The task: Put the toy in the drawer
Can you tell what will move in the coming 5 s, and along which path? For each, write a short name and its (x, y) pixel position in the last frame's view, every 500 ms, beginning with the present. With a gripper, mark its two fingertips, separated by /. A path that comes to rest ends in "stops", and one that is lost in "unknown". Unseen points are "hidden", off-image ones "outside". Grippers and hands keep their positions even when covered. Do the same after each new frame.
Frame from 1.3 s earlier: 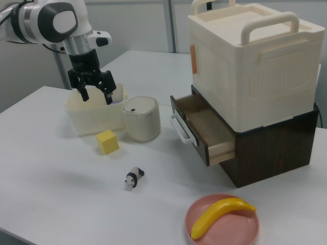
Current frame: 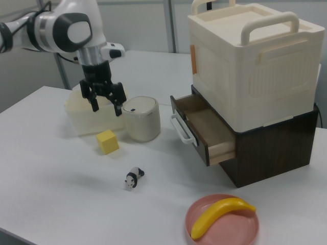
toy panda: (134, 178) (134, 178) (134, 178) (134, 175) (139, 138) (156, 125) (179, 123) (202, 121) stops
gripper: (120, 115)/(98, 111) (133, 153)/(113, 147) (143, 175)/(124, 170) (140, 177)/(131, 175) (142, 141)/(134, 139) (171, 103)/(162, 102) (196, 99)/(187, 99) (197, 96)/(177, 96) (155, 97)/(135, 95) (120, 97)/(100, 96) (114, 98)/(93, 96)

